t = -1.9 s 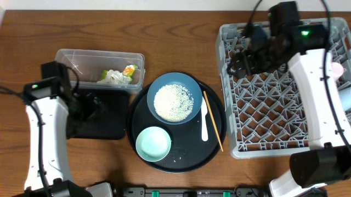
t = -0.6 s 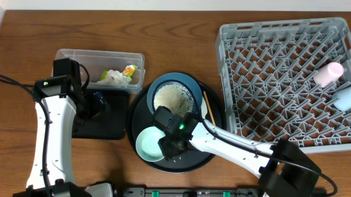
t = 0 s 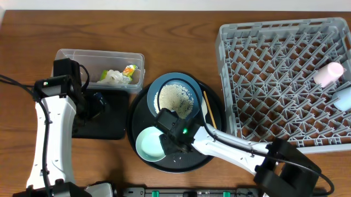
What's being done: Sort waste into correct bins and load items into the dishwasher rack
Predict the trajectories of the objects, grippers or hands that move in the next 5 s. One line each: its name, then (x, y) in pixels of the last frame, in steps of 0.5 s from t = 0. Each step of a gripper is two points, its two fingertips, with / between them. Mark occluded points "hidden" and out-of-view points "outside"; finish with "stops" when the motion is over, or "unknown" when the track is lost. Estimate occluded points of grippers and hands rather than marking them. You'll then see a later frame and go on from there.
mint green bowl: (153, 144) (154, 145) (160, 146) (192, 113) (261, 59) (321, 35) (337, 34) (338, 30) (329, 33) hidden hidden
robot's right gripper: (164, 146)/(175, 142) (167, 146)/(173, 144) (171, 144)/(171, 144) (202, 113)/(202, 113) (287, 45)/(287, 45) outside outside outside (349, 28)/outside (333, 43)/(348, 41) (311, 43)/(332, 41)

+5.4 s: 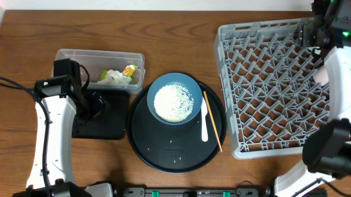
large blue bowl: (174, 99) (174, 99) (174, 99) (174, 99) (174, 99) (174, 99) (169, 102) (162, 107) (157, 106) (143, 99) (114, 99)
white rice: (173, 103) (173, 103) (173, 103) (173, 103) (173, 103) (173, 103) (168, 106) (161, 111) (159, 111) (146, 105) (115, 110)
round black tray: (177, 124) (177, 124) (177, 124) (177, 124) (177, 124) (177, 124) (176, 126) (175, 129) stops
white plastic knife: (204, 118) (204, 118) (204, 118) (204, 118) (204, 118) (204, 118) (201, 115) (196, 112) stops
wooden chopstick: (213, 121) (213, 121) (213, 121) (213, 121) (213, 121) (213, 121) (210, 117) (205, 110) stops
robot's left gripper: (84, 127)/(108, 109) (84, 127)/(108, 109) (119, 102)/(145, 92) (177, 96)/(203, 99) (189, 109)/(212, 115) (193, 118)/(206, 122) (197, 119)/(201, 121) (192, 120)/(193, 120) (193, 117)/(194, 117) (174, 101)/(175, 102) (139, 89)/(140, 89)
robot's right gripper: (303, 33)/(328, 31) (253, 59)/(271, 55) (240, 73)/(260, 72) (257, 71)/(277, 73) (257, 71)/(278, 73) (257, 71)/(278, 73) (257, 72)/(278, 75) stops

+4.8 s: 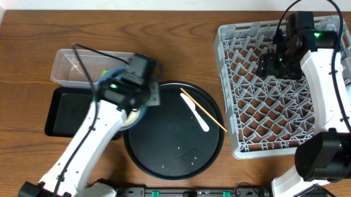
large blue bowl: (123, 99) (101, 100) (97, 94) (98, 91) (99, 88) (99, 89) (99, 90) (97, 90) (95, 89) (117, 95) (156, 106)
white rice: (125, 109) (100, 112) (95, 106) (97, 109) (100, 112) stops
clear plastic bin: (98, 70) (98, 70) (100, 64) (100, 63) stops
robot's left gripper: (152, 93)/(153, 93) (122, 84)/(123, 84) (106, 78)/(106, 77) (95, 75)/(95, 75) (91, 73)/(91, 72) (90, 72)/(90, 72) (90, 73)/(89, 73) (88, 76)/(88, 76) (87, 75)/(86, 75) (134, 85)/(134, 85) (190, 103)/(190, 104)

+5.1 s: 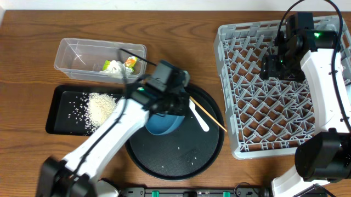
large blue bowl: (163, 108) (168, 111) (169, 113) (169, 114) (169, 114) (168, 114) (167, 110) (171, 96) (232, 35) (301, 16) (307, 32)
robot's left gripper: (195, 107)/(195, 107) (194, 111)/(204, 112) (138, 99)/(161, 95) (77, 115)/(97, 99) (72, 119)/(92, 102) stops
robot's right gripper: (262, 76)/(284, 78) (262, 76)/(284, 77) (240, 64)/(261, 62) (199, 91)/(217, 83) (186, 113)/(200, 109) (182, 118)/(192, 116) (187, 118)/(187, 118) (198, 90)/(198, 90) (269, 26)/(269, 26) outside (347, 27)/(347, 27)

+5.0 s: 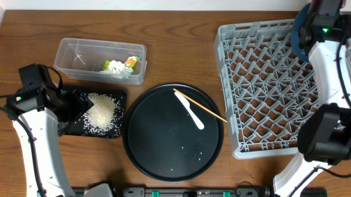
large blue bowl: (307, 32) (301, 35) (301, 39) (305, 35) (302, 32) (304, 31) (303, 31) (298, 31) (298, 32) (286, 32) (282, 32)
robot's right gripper: (347, 27)/(347, 27) (338, 30)/(338, 30) (338, 32)/(338, 32) (338, 23)/(338, 23) (329, 21)/(329, 21) (331, 14)/(331, 14) (325, 18)/(325, 18) (314, 18)/(314, 18) (316, 26)/(316, 26) (294, 28)/(296, 27) (286, 38)/(295, 33)

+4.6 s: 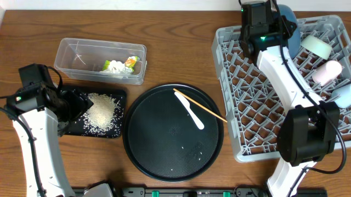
large blue bowl: (282, 32) (282, 32) (285, 32) (292, 31) (293, 38) (277, 49) (261, 58) stops
robot's right gripper: (291, 29)/(293, 28) (283, 40)/(296, 32) (292, 34)/(295, 33) (307, 29)/(307, 29) (308, 46)/(308, 46) (281, 71)/(289, 66) (270, 61)/(289, 56) (218, 76)/(237, 67) (201, 106)/(211, 96) (202, 111)/(211, 104) (200, 113)/(208, 106)

